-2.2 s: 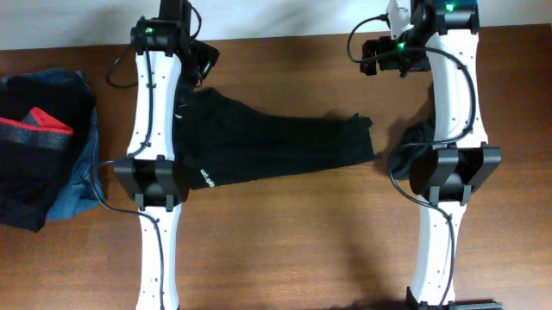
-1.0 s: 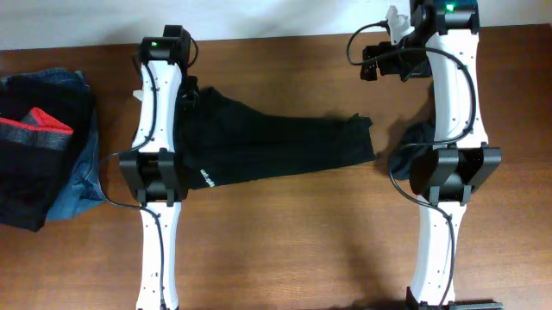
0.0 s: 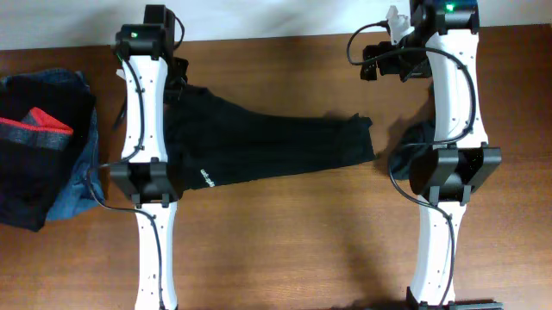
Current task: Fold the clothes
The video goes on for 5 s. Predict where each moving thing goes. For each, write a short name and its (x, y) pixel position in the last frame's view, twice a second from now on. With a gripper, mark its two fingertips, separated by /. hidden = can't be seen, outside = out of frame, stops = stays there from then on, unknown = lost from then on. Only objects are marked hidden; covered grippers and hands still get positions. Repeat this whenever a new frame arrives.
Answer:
black shirt with white logos: (241, 144) (241, 143) (241, 143) (242, 146) (244, 149) (244, 149) (244, 149) (244, 149) (244, 149) (249, 149) (274, 146)
robot's left gripper: (177, 96)/(177, 96) (182, 90)/(182, 90) (191, 90)/(191, 90) (190, 103)/(190, 103) (173, 143)/(187, 139) (139, 114)/(178, 100) (115, 78)/(156, 54) (139, 72)/(186, 57) (142, 77)/(188, 63) stops
robot's right gripper: (361, 77)/(398, 75) (361, 77)/(398, 75) (361, 76)/(398, 75) (361, 76)/(398, 75) (361, 76)/(398, 74) (361, 81)/(398, 81) (355, 79)/(385, 85) (351, 128)/(376, 135) (354, 132)/(379, 135) (333, 141)/(343, 142) (379, 140)/(380, 140)

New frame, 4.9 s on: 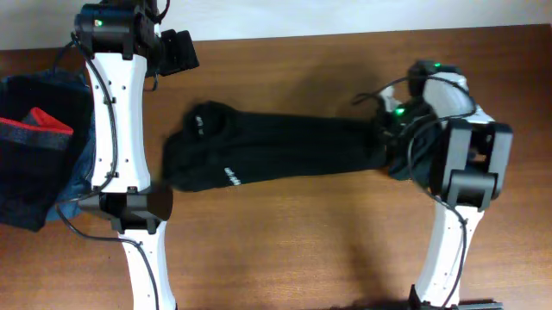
black shirt with white logos: (268, 147) (281, 143) (264, 145) (263, 146) (263, 146) (263, 146) (263, 146) (266, 145) (245, 143) (241, 134) (272, 134)
robot's left gripper: (142, 75)/(188, 61) (142, 74)/(188, 59) (142, 74)/(187, 59) (138, 72)/(184, 59) (116, 80)/(162, 64) (157, 106)/(196, 91) (186, 147)/(216, 134) (214, 153)/(229, 146) (192, 148)/(193, 148) (186, 122)/(187, 122) (272, 116)/(273, 116)
robot's right gripper: (368, 143)/(368, 144) (359, 122)/(360, 123) (274, 142)/(307, 135) (276, 138)/(309, 136) (257, 139)/(272, 135) (278, 113)/(307, 109) (329, 101)/(361, 102) (330, 103)/(363, 102) stops

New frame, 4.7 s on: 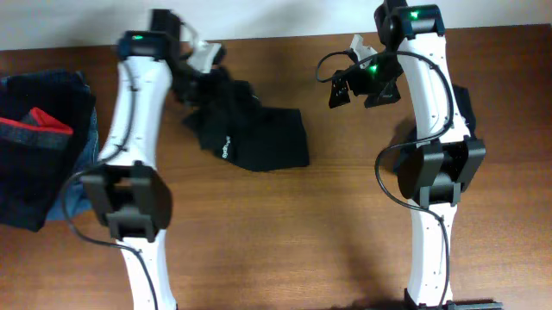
black shirt with white logos: (248, 129) (287, 138) (293, 140) (298, 139) (294, 139) (292, 139) (292, 139) (293, 139) (299, 135) (304, 131) (320, 134)
robot's left gripper: (221, 102)/(222, 102) (297, 128)/(299, 129) (303, 140)/(304, 141) (304, 120)/(333, 134) (294, 84)/(334, 90) (128, 47)/(166, 23) (102, 65)/(139, 38) (100, 66)/(138, 40) (98, 69)/(136, 42) (95, 69)/(134, 43) (93, 69)/(132, 44)
robot's right gripper: (330, 106)/(364, 106) (331, 106)/(364, 106) (336, 96)/(370, 97) (390, 64)/(421, 79) (389, 64)/(419, 80) (312, 103)/(346, 95) (257, 148)/(292, 127) (269, 132)/(296, 119) (281, 131)/(281, 130) (347, 101)/(347, 101) (364, 132)/(364, 132)

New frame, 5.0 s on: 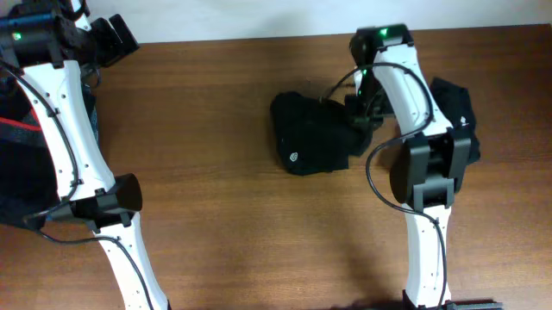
black shirt with white logos: (320, 134) (325, 135) (325, 135) (325, 135) (325, 135) (325, 135) (325, 135) (325, 135) (328, 135) (343, 133) (330, 121)
robot's left gripper: (93, 69)/(132, 44) (92, 69)/(132, 44) (91, 69)/(132, 45) (92, 71)/(133, 48) (173, 55)/(217, 57) (217, 88)/(252, 96) (255, 129)/(281, 118) (262, 141)/(283, 122) (294, 149)/(317, 130) (310, 142)/(334, 121) (326, 134)/(331, 130)
robot's right gripper: (364, 132)/(364, 132) (373, 147)/(373, 147) (358, 151)/(396, 150) (336, 98)/(375, 99) (369, 83)/(420, 78) (399, 125)/(447, 133) (399, 114)/(444, 125) (395, 110)/(438, 122) stops

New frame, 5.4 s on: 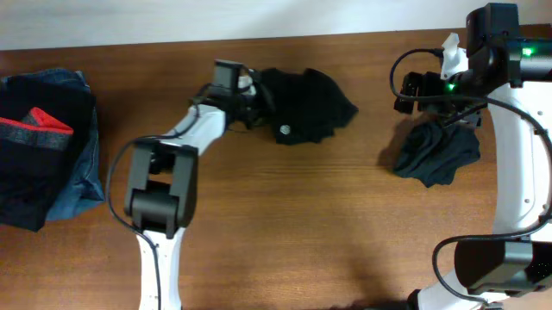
black shirt with white logos: (304, 105) (223, 68) (132, 77) (41, 86) (24, 98) (20, 96) (11, 103) (23, 122) (24, 131) stops
robot's left gripper: (285, 111)/(290, 106) (216, 68)/(219, 63) (155, 56)/(157, 50) (19, 90)/(20, 81) outside outside outside (14, 134)/(9, 126) (22, 172)/outside (14, 178)/outside outside
robot's right gripper: (396, 107)/(439, 117) (396, 105)/(440, 116) (396, 105)/(439, 116) (396, 103)/(440, 114) (396, 105)/(439, 115) (396, 106)/(439, 116) (393, 105)/(435, 116) (392, 105)/(435, 116) (392, 105)/(435, 116) (387, 106)/(427, 117) (385, 102)/(425, 110)

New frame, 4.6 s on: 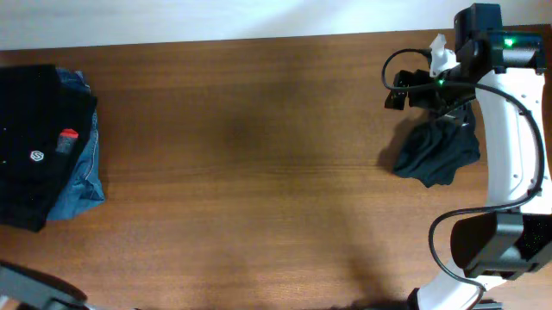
black shirt with white logos: (25, 131) (25, 131) (25, 131) (25, 131) (27, 130) (30, 129) (34, 127) (39, 129) stops
robot's left gripper: (2, 184)/outside outside (43, 87)/(95, 78) (7, 90)/(61, 80) outside/(4, 99) outside/(42, 106) (12, 119)/(53, 106) (10, 108)/(54, 95) outside/(32, 82) (24, 82)/(83, 71) (41, 97)/(97, 86)
robot's right gripper: (387, 105)/(427, 116) (384, 93)/(426, 98) (380, 80)/(428, 75) (383, 87)/(432, 82) (377, 89)/(424, 85) (375, 90)/(421, 86) (373, 90)/(418, 86) (373, 90)/(418, 86) (372, 88)/(418, 85) (419, 76)/(481, 66) (427, 77)/(492, 68)

